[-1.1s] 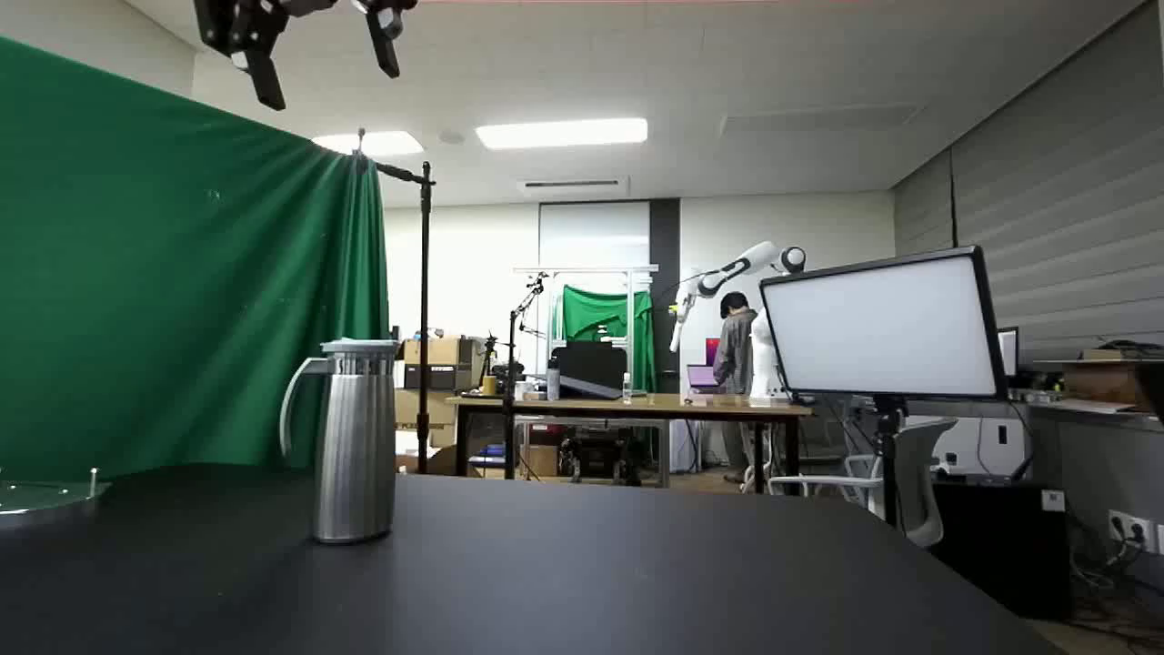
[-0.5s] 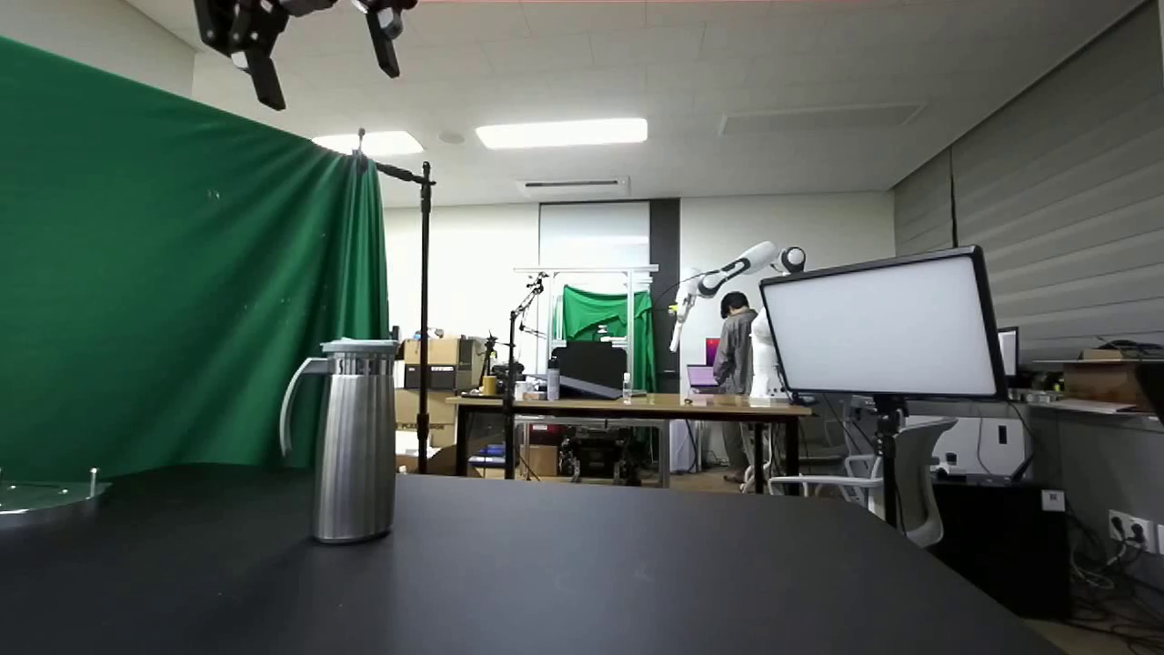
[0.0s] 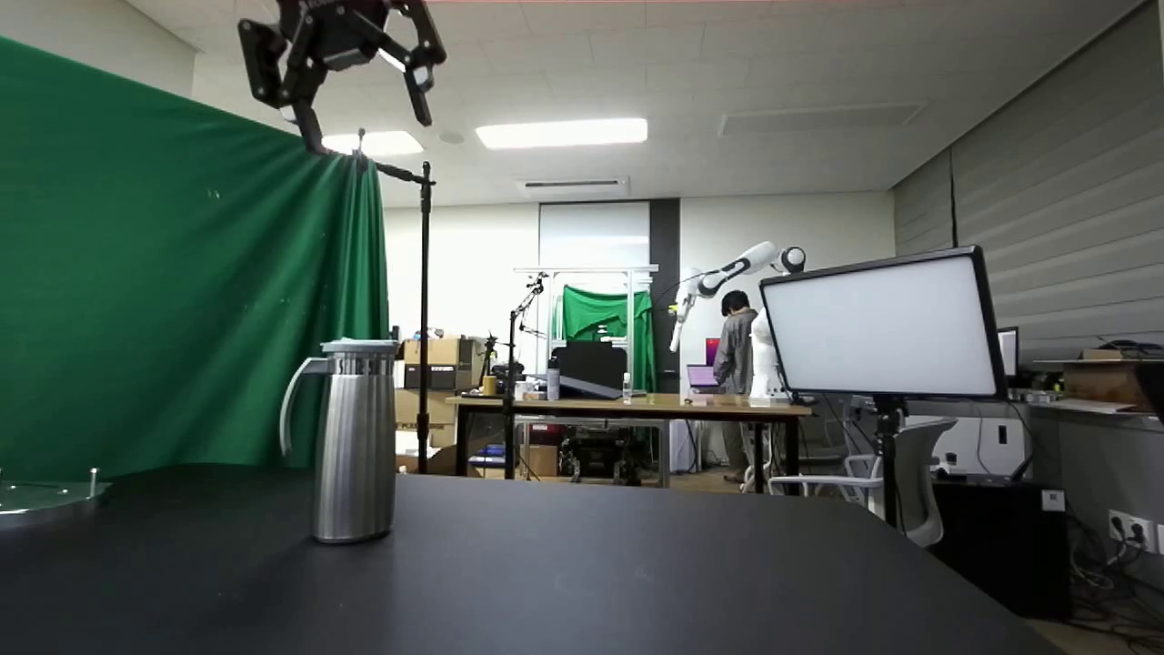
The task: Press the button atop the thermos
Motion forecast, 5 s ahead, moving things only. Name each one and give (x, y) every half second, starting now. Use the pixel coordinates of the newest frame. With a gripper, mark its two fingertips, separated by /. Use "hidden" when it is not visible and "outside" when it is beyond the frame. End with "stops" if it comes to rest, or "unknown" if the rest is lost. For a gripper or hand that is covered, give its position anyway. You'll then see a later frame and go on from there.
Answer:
black robot gripper: (316, 153)/(427, 124) (351, 227)/(423, 211) (379, 291)/(412, 287) (371, 289)/(377, 289) (370, 295)/(377, 295) (364, 308)/(371, 308) (358, 320)/(365, 320) (353, 335)/(360, 335) stops

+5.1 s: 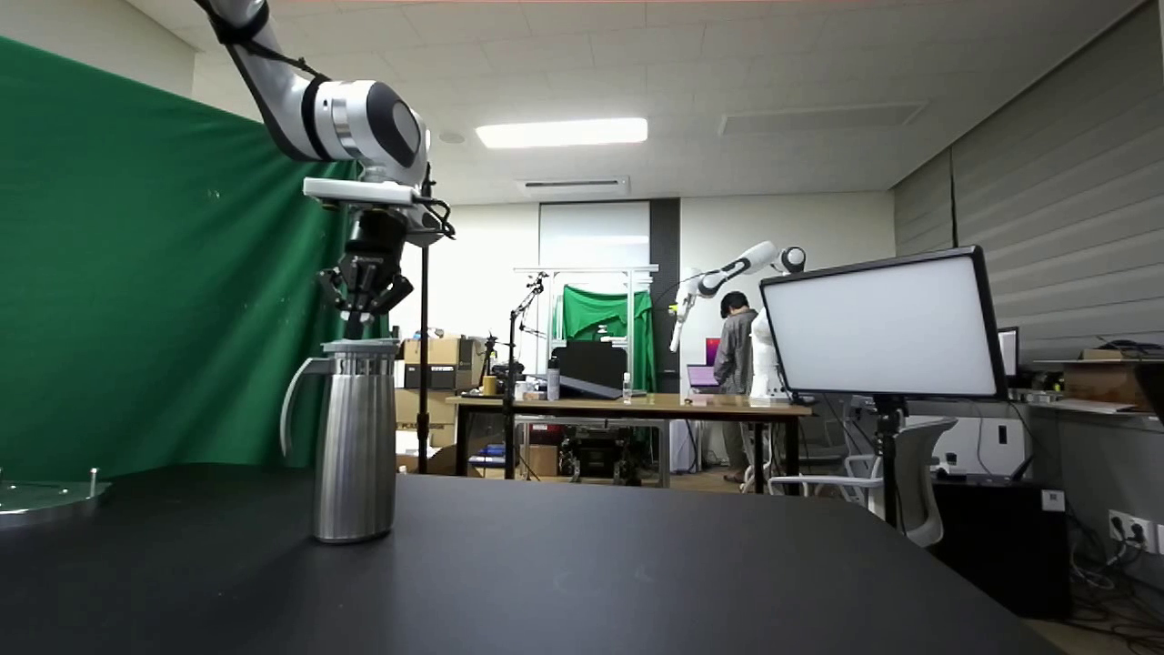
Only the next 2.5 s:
black robot gripper: (351, 340)/(358, 340) (349, 340)/(357, 340) (351, 342)/(358, 342) (358, 341)/(366, 341) (359, 326)/(366, 326) (358, 311)/(366, 311)

